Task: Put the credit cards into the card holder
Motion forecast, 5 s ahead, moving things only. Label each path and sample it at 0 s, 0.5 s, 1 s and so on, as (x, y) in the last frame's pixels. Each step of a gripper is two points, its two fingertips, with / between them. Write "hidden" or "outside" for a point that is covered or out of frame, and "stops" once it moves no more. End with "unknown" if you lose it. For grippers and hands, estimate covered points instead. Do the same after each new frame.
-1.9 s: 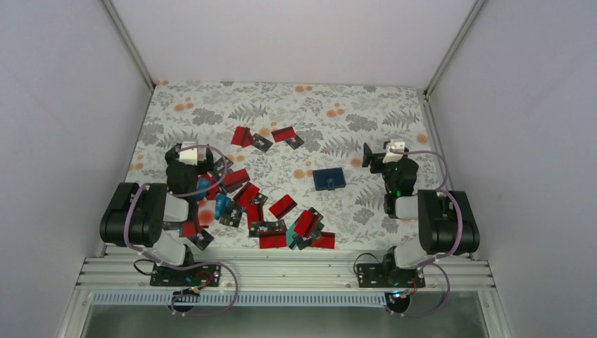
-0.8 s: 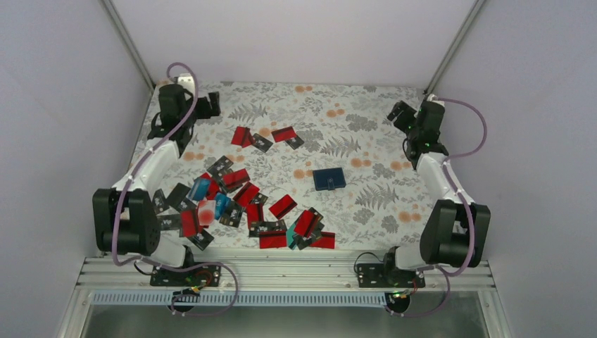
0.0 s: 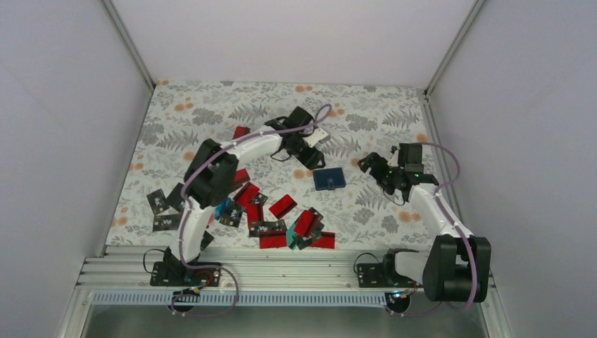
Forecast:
blue card holder: (328, 178) (329, 179) (329, 183) (328, 186) (327, 188) (328, 188) (326, 183) (321, 173) (318, 174) (316, 175) (313, 175)
robot's left gripper: (314, 157)/(324, 166) (320, 171)/(325, 176) (325, 177)/(325, 178) (311, 185)/(322, 189) (317, 177)/(326, 181) (323, 184)/(324, 184) (321, 176)/(322, 176) (315, 168)/(315, 169) (314, 170)/(315, 170) (313, 170)/(314, 170) (308, 170)/(309, 170)
robot's right gripper: (359, 162)/(377, 178) (356, 168)/(374, 185) (355, 171)/(373, 187) (343, 181)/(359, 193) (336, 189)/(347, 196) (337, 189)/(341, 192) (337, 182)/(343, 186) (326, 168)/(333, 171) (320, 177)/(326, 179) (322, 176)/(323, 177) (328, 176)/(329, 176)

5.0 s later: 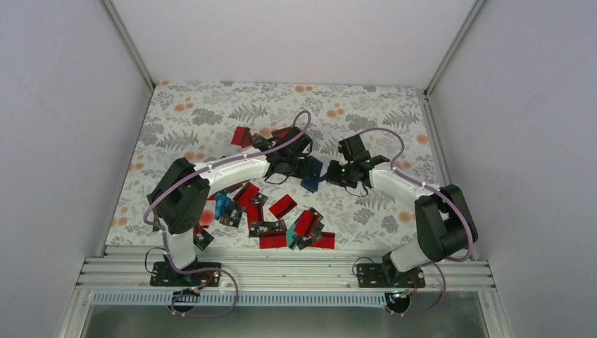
robot's left gripper: (307, 170)/(308, 170) (302, 173)/(306, 174) (281, 173)/(298, 178) (293, 179)/(310, 187) (304, 185)/(322, 193) (300, 185)/(316, 192) (289, 177)/(301, 180) (276, 168)/(285, 168) (271, 173)/(280, 173) (270, 176)/(284, 176) (267, 194)/(285, 195)
robot's right gripper: (329, 177)/(330, 177) (332, 184)/(333, 185) (330, 185)/(331, 186) (326, 179)/(327, 179) (325, 179)/(326, 179) (325, 179)/(326, 179) (326, 179)/(327, 179) (330, 181)/(331, 181) (340, 181)/(341, 181) (340, 175)/(344, 177) (330, 173)/(336, 175)

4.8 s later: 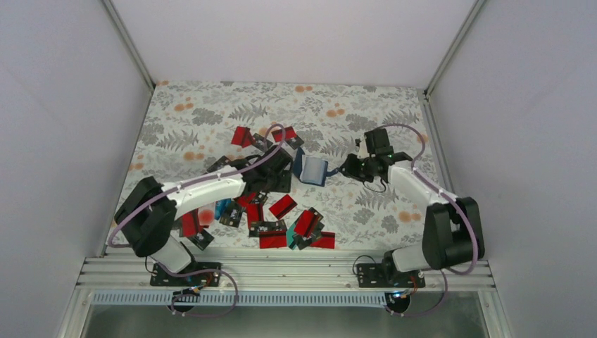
red card with black stripe: (272, 240) (272, 240) (272, 240) (272, 240) (271, 240) (270, 242) (270, 243) (271, 243) (271, 239) (276, 218) (285, 179)
robot's left gripper: (272, 180)/(289, 181) (249, 227)/(268, 228) (244, 249)/(262, 247) (249, 250)/(266, 247) (248, 251)/(263, 246) (251, 251)/(265, 246) (259, 251)/(269, 247) (261, 249)/(266, 247) (264, 232)/(264, 232) (270, 203)/(270, 203) (279, 162)/(279, 162)
robot's right gripper: (340, 169)/(346, 171) (301, 202)/(304, 202) (286, 229)/(287, 229) (280, 230)/(281, 229) (278, 227)/(278, 227) (275, 231)/(275, 230) (272, 233)/(273, 233) (271, 234)/(272, 234) (272, 234)/(272, 233) (285, 177)/(293, 175) (294, 148)/(321, 142)

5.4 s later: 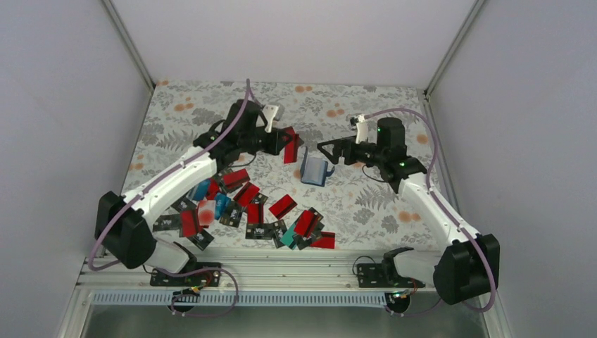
blue card holder: (314, 170) (314, 170) (314, 170) (314, 170) (314, 170) (312, 170) (310, 169) (310, 169) (310, 168) (304, 169) (297, 170)
red card with black stripe: (291, 148) (305, 142) (315, 142) (326, 147) (340, 159) (334, 168) (328, 168) (325, 166) (320, 162) (311, 162) (301, 162)
robot's left gripper: (291, 138)/(291, 139) (311, 131)/(311, 131) (314, 131)/(314, 131) (308, 135)/(320, 140) (310, 151)/(320, 155) (294, 158)/(303, 162) (290, 161)/(298, 164) (290, 162)/(297, 165) (291, 163)/(298, 166) (289, 167)/(295, 169) (285, 172)/(291, 173)
robot's right gripper: (318, 146)/(335, 142) (313, 152)/(318, 146) (314, 146)/(315, 146) (332, 149)/(333, 149) (342, 164)/(343, 164) (334, 171)/(335, 172) (328, 171)/(329, 171) (326, 168)/(327, 168) (321, 165)/(322, 165) (311, 160)/(312, 161) (299, 163)/(300, 164)

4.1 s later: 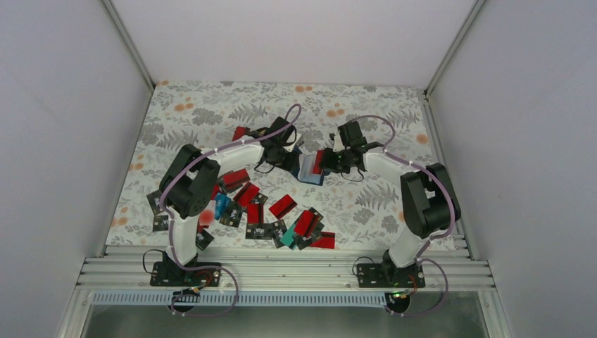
blue card holder: (310, 168) (302, 169) (295, 171) (289, 172) (283, 173) (279, 173) (276, 174) (274, 174) stops
red card with black stripe: (319, 162) (309, 162) (299, 162) (290, 162) (286, 162) (279, 162) (274, 163) (270, 165) stops
robot's left gripper: (291, 163)/(298, 166) (287, 168)/(293, 169) (286, 174)/(291, 174) (275, 171)/(288, 171) (271, 155)/(285, 157) (279, 154)/(289, 156) (275, 154)/(282, 154) (261, 164)/(268, 163) (259, 168)/(265, 165) (263, 167)/(265, 166) (264, 164)/(264, 164)
robot's right gripper: (320, 165)/(320, 165) (308, 159)/(309, 159) (297, 163)/(298, 163) (291, 165)/(292, 165) (284, 166)/(284, 166) (279, 168)/(280, 168) (273, 169)/(273, 169) stops

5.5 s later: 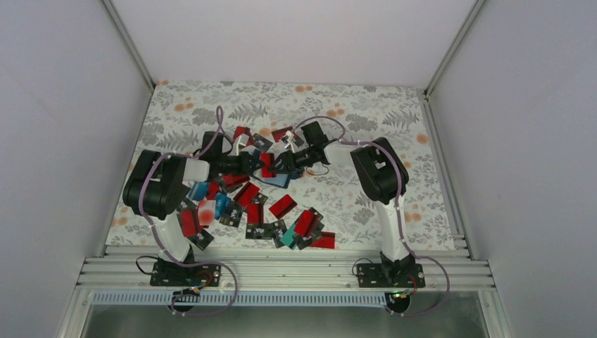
blue card holder: (271, 173) (272, 173) (274, 174) (276, 175) (277, 175) (279, 175) stops
red card with black stripe: (267, 165) (264, 161) (264, 163) (265, 165) (268, 167) (270, 168) (272, 170) (275, 172) stops
robot's left gripper: (264, 164)/(264, 164) (261, 162)/(261, 162) (261, 159)/(261, 159) (262, 165)/(262, 165) (265, 167)/(265, 167) (267, 168)/(267, 168) (269, 169)/(269, 169) (271, 172)/(271, 172) stops
robot's right gripper: (269, 171)/(274, 172) (274, 174)/(281, 174) (278, 176)/(285, 177) (285, 177)/(292, 178) (287, 175)/(294, 176) (287, 174)/(294, 176) (292, 173)/(300, 173) (296, 169)/(304, 169) (302, 176)/(306, 176) stops

